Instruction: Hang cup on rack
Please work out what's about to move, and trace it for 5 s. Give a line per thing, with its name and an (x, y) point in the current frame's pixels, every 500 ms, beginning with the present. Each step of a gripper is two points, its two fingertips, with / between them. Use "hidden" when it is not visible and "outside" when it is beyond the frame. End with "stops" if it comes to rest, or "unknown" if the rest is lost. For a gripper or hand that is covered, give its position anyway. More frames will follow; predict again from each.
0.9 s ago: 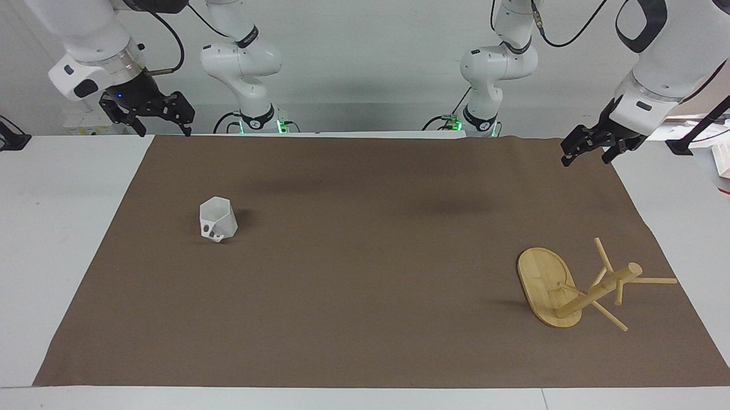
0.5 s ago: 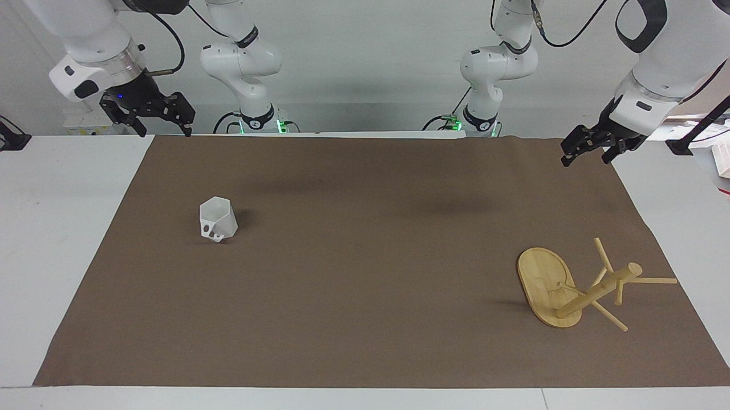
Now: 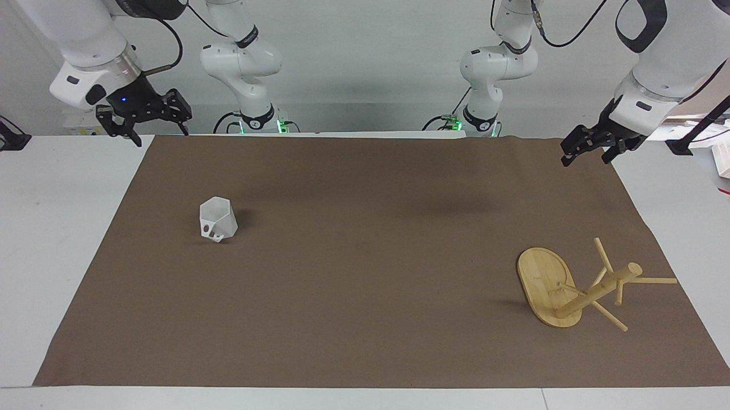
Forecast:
white faceted cup: (218, 219) (218, 219) (218, 219) (218, 219) (218, 219) (219, 219) (227, 218) (262, 216) (338, 191) (373, 188) (372, 189)
robot's left gripper: (567, 162)/(605, 159) (567, 162)/(605, 159) (567, 162)/(605, 159) (567, 162)/(605, 159) (568, 163)/(605, 159) (568, 164)/(606, 161) (566, 166)/(604, 163) (540, 173)/(580, 173) (466, 170)/(505, 169) (400, 165)/(437, 165) (388, 185)/(424, 184)
robot's right gripper: (141, 143)/(184, 133) (122, 182)/(150, 152) (162, 225)/(173, 195) (193, 230)/(203, 203) (211, 233)/(221, 207) (218, 234)/(227, 208) (229, 234)/(235, 213) (270, 232)/(274, 209) (342, 210)/(347, 184) (373, 209)/(378, 185) (371, 210)/(376, 186)

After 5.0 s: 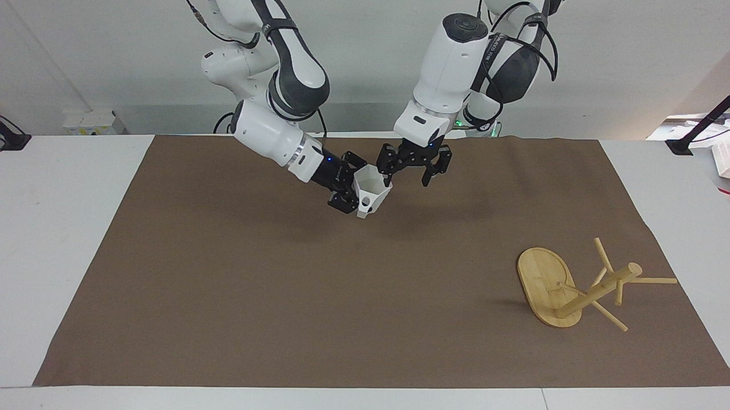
white faceted cup: (372, 189) (373, 190) (376, 191) (406, 205) (461, 234) (498, 254) (528, 270) (543, 278) (558, 282) (562, 304) (562, 299)
robot's left gripper: (389, 185)/(424, 184) (380, 191)/(397, 190) (386, 192)/(388, 192) (413, 191)/(415, 190) (464, 229)/(465, 228) (515, 249)/(516, 249) (533, 264)/(533, 264) (550, 270)/(550, 270) (563, 273)/(563, 273) (564, 276)/(569, 267) (546, 249)/(562, 235)
robot's right gripper: (371, 210)/(376, 186) (371, 210)/(376, 186) (372, 210)/(378, 185) (327, 220)/(334, 188) (209, 210)/(223, 177) (154, 174)/(188, 150) (132, 146)/(175, 142) (127, 140)/(169, 140) stops

